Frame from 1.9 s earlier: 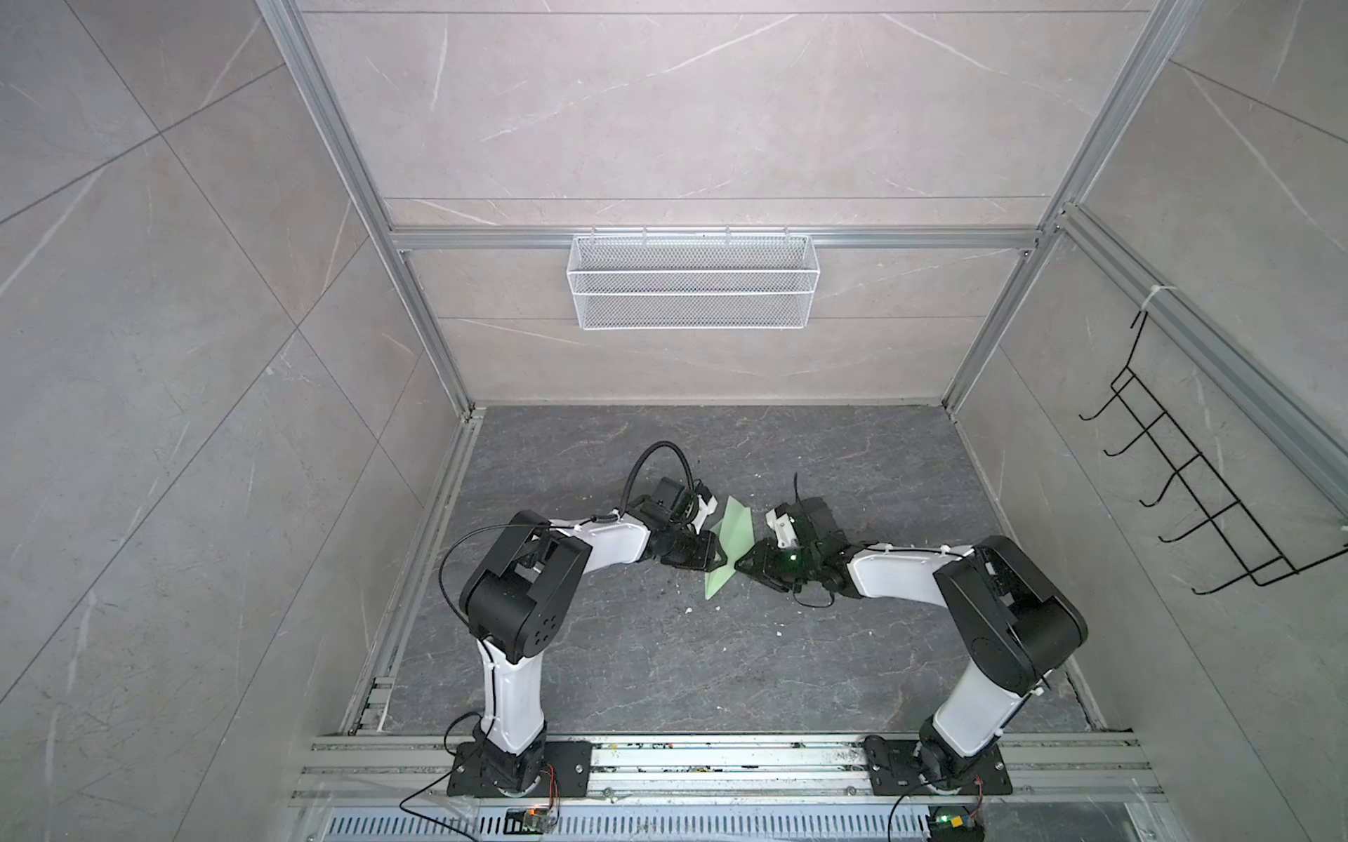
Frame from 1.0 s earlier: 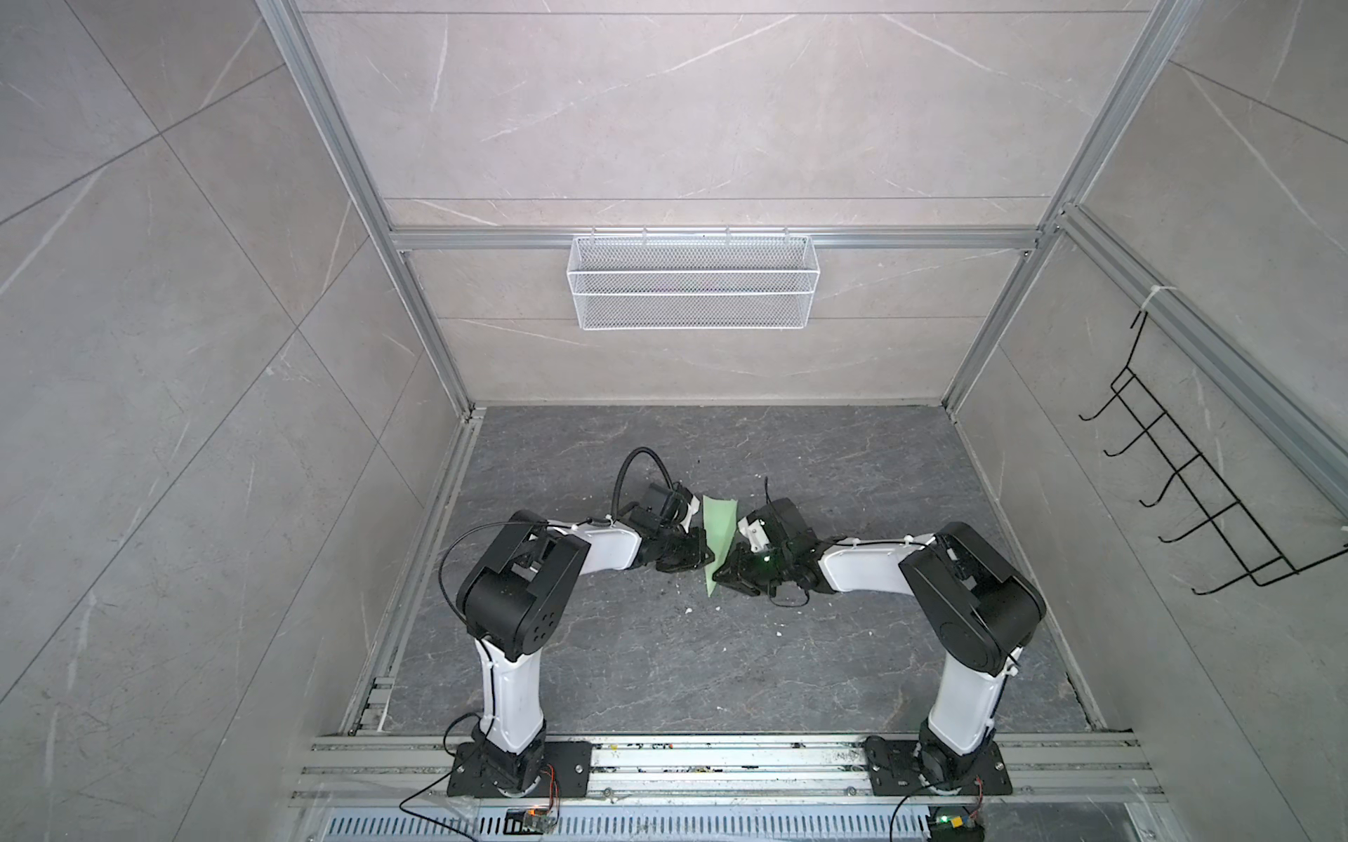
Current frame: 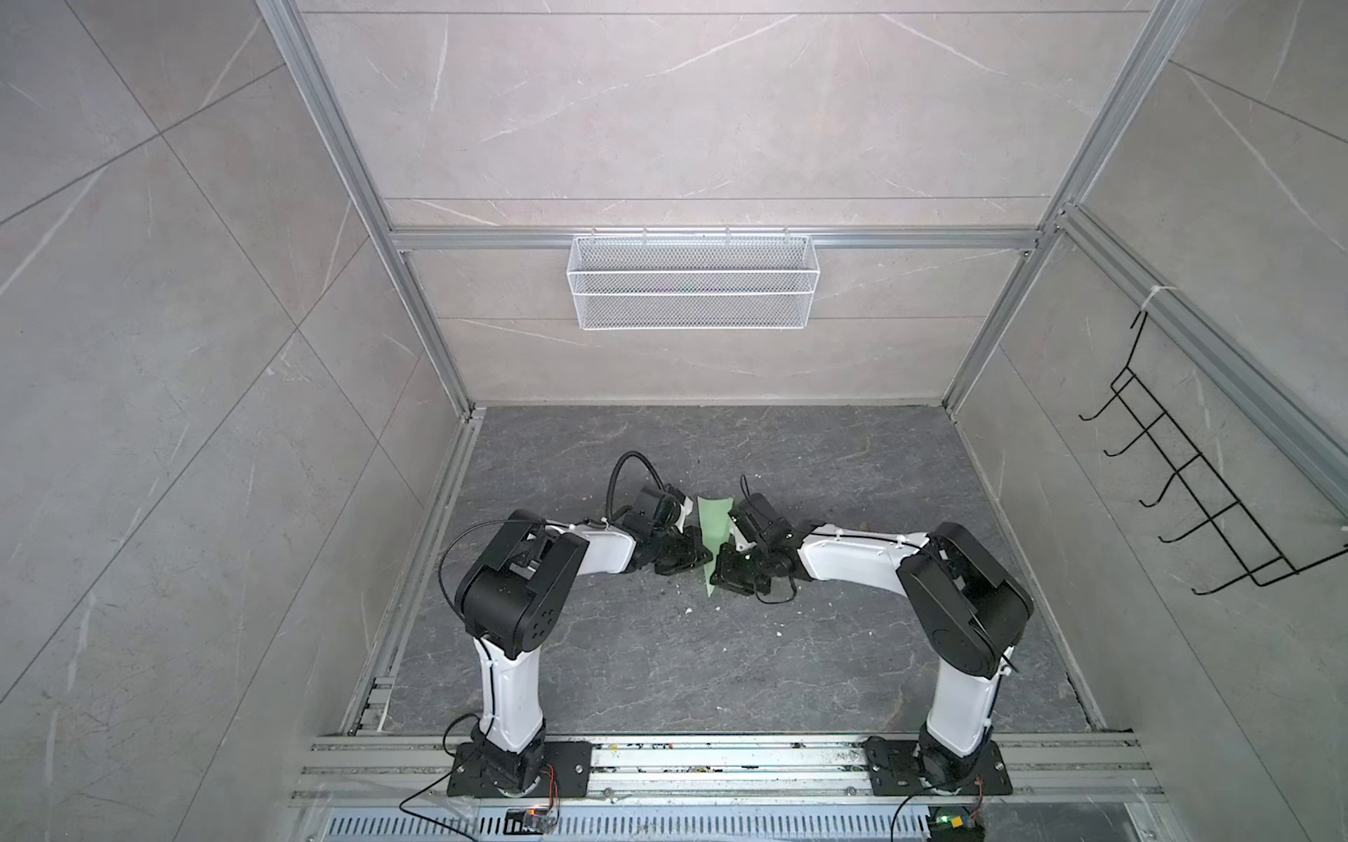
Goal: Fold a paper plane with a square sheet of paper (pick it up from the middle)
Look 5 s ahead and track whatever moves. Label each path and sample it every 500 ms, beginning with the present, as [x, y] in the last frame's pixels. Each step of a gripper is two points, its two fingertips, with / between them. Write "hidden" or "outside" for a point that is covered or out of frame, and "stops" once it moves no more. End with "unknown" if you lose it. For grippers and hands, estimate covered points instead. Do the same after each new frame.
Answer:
robot's right gripper: [711, 581]/[719, 584] [711, 586]/[715, 587] [713, 586]/[713, 586] [713, 568]/[727, 571] [709, 574]/[716, 576] [708, 574]/[711, 575] [708, 575]/[711, 575] [704, 573]/[715, 575] [730, 541]/[740, 545] [712, 535]/[720, 539] [709, 538]/[718, 543]

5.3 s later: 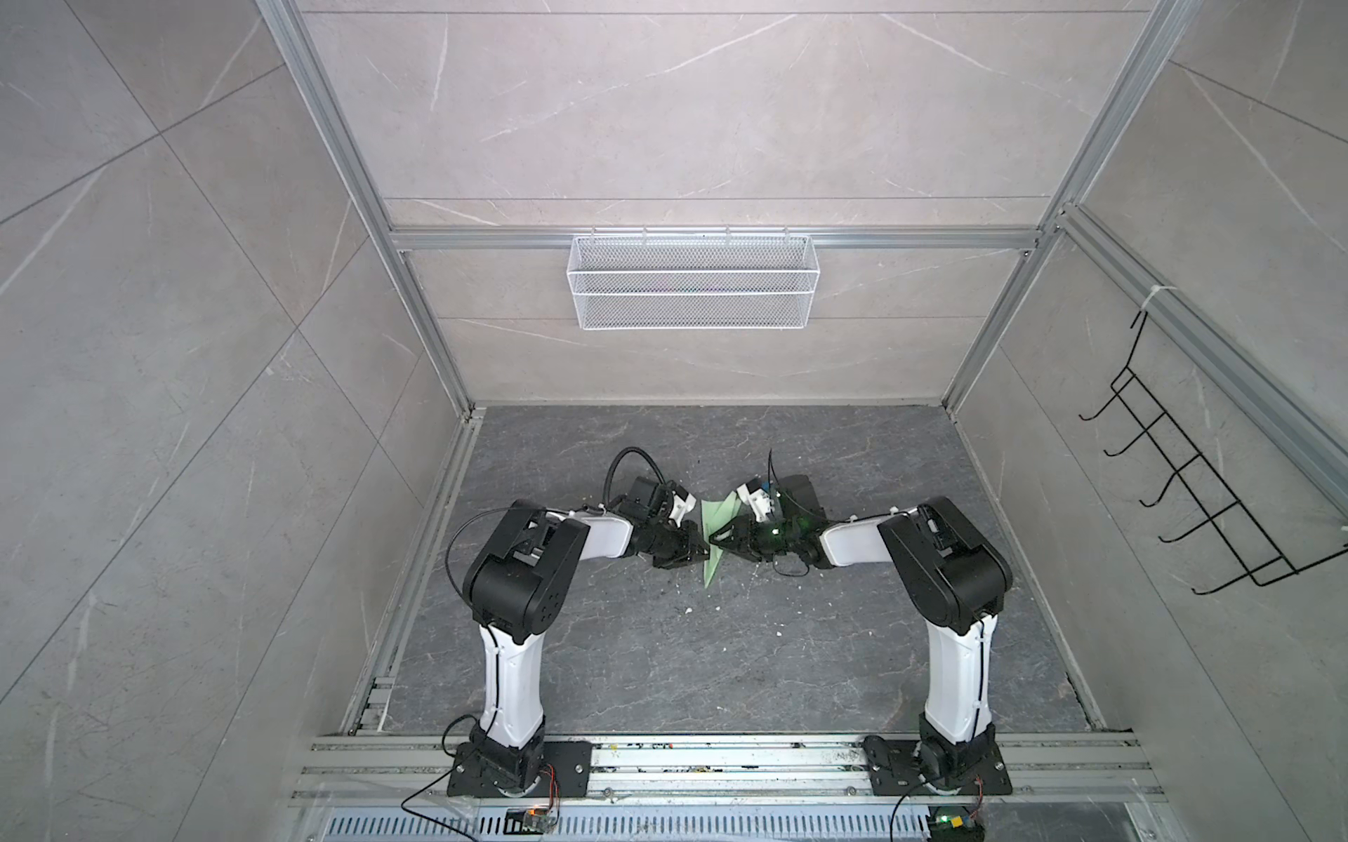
robot's right gripper: [710, 540]/[719, 545] [710, 540]/[719, 545] [711, 541]/[718, 545] [711, 541]/[718, 545] [714, 542]/[722, 547] [711, 558]/[719, 562] [715, 564]/[721, 567] [717, 563]/[722, 567] [716, 562]/[721, 565] [717, 563]/[720, 565] [708, 576]/[710, 576]

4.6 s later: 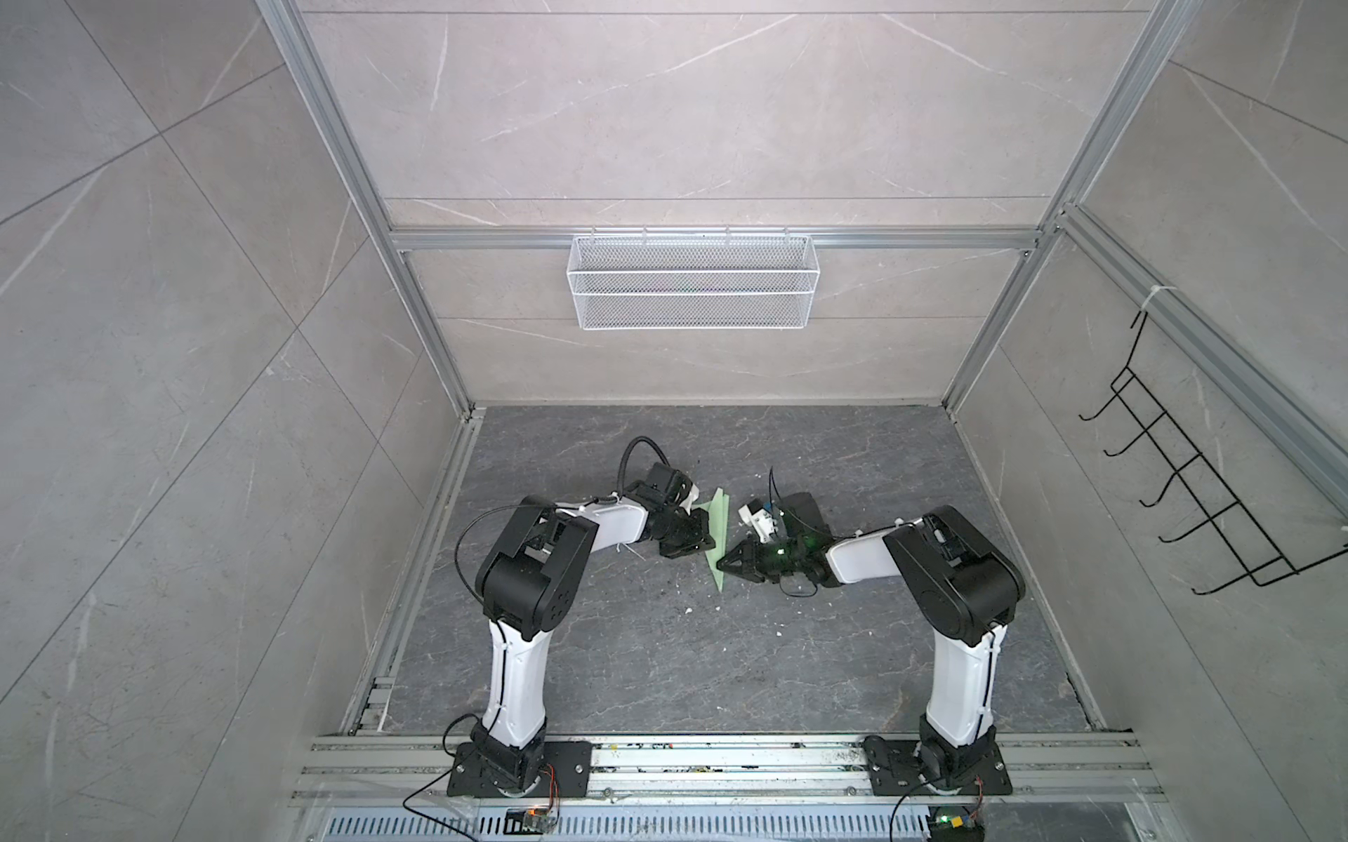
robot's left gripper: [715, 546]/[715, 546] [714, 547]/[714, 547] [714, 547]/[714, 547] [714, 547]/[714, 547] [714, 547]/[714, 547] [714, 547]/[714, 547] [714, 547]/[714, 547] [714, 547]/[714, 547] [714, 545]/[716, 545] [655, 509]/[684, 499] [610, 529]/[650, 515]
robot's right gripper: [717, 566]/[719, 567] [708, 576]/[710, 577] [716, 592]/[718, 592] [708, 571]/[711, 572] [707, 581]/[710, 582] [717, 562]/[719, 563] [716, 548]/[717, 548] [719, 520]/[720, 520] [732, 494]/[737, 498] [734, 506]/[757, 509] [692, 544]/[719, 540]

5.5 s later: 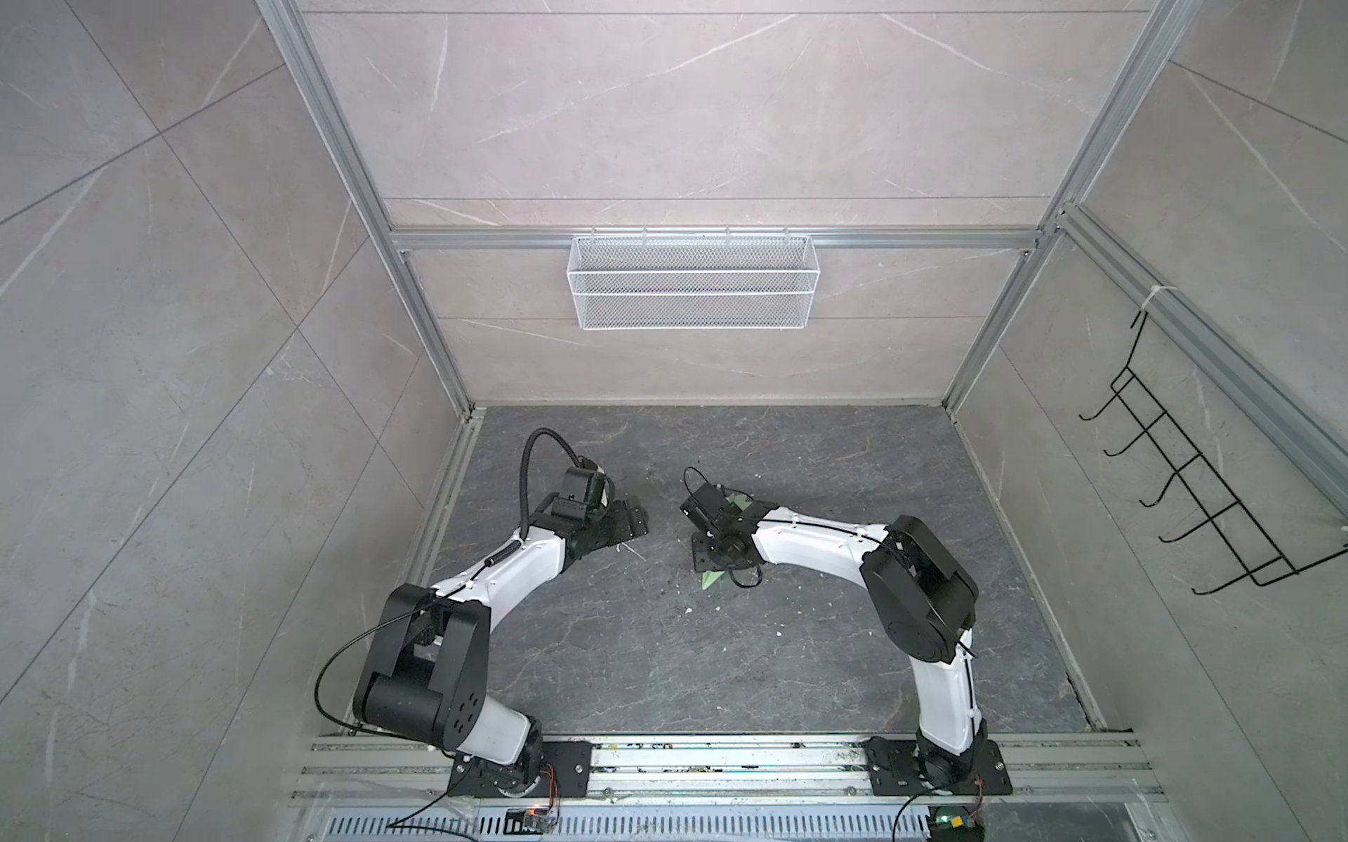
green paper plane: [725, 539] [727, 541] [729, 543] [731, 543] [732, 544] [737, 548] [737, 549] [737, 542] [736, 516] [735, 489] [737, 484]
robot's right gripper: [700, 557]/[726, 554] [710, 550]/[736, 551] [717, 543]/[739, 547] [716, 550]/[734, 554] [728, 553]/[729, 553] [736, 560]/[738, 560] [734, 565]/[743, 563] [738, 557]/[741, 556] [736, 492]/[739, 492] [732, 497]/[742, 496] [731, 475]/[750, 475]

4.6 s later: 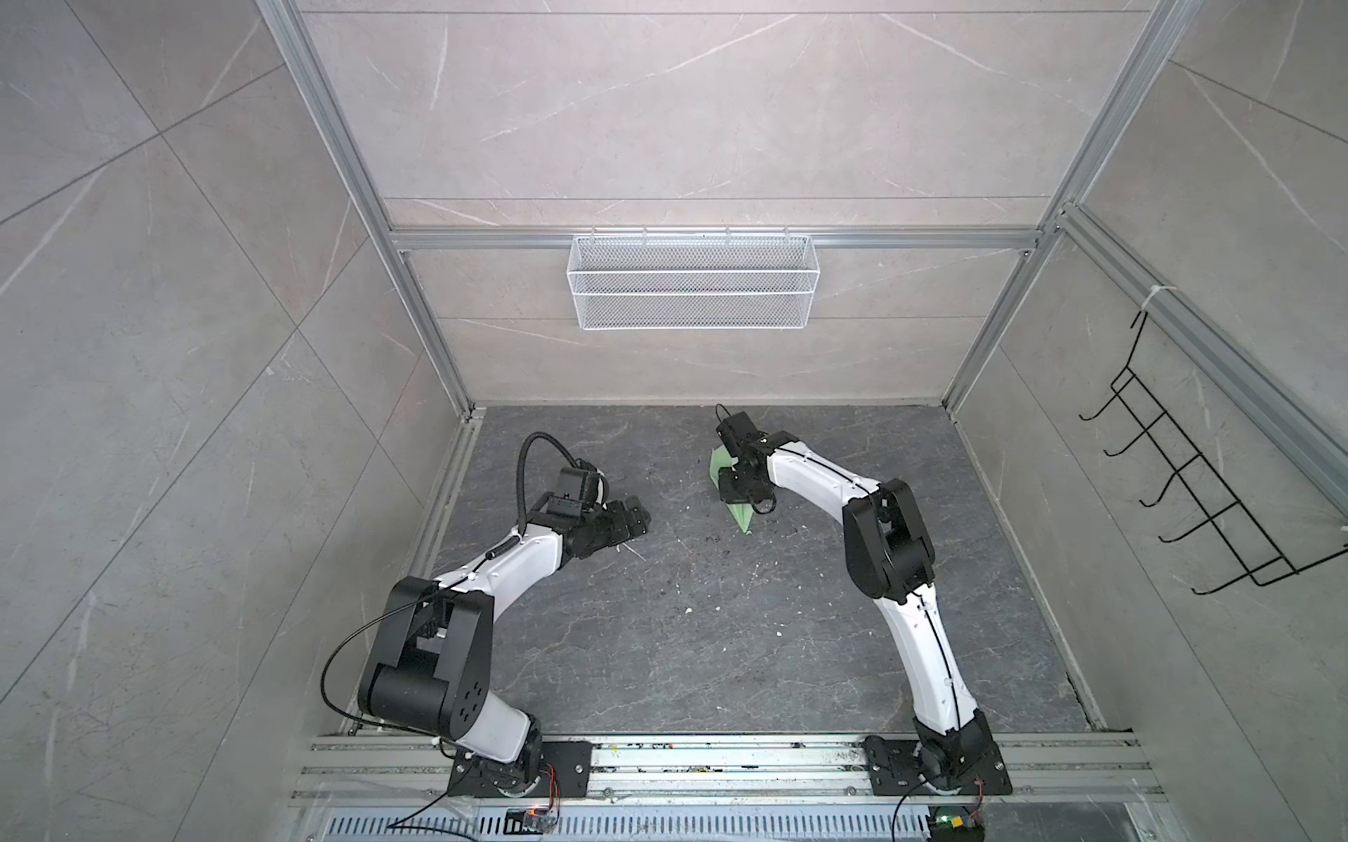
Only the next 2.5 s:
robot's left gripper: [608, 535]/[648, 517] [594, 519]/[636, 501] [494, 520]/[545, 497] [489, 547]/[539, 532] [507, 540]/[555, 531] [508, 533]/[556, 526]
robot's right gripper: [732, 496]/[742, 496] [735, 453]/[759, 454] [868, 451]/[924, 467] [876, 515]/[928, 526] [848, 523]/[897, 524] [851, 516]/[901, 517]

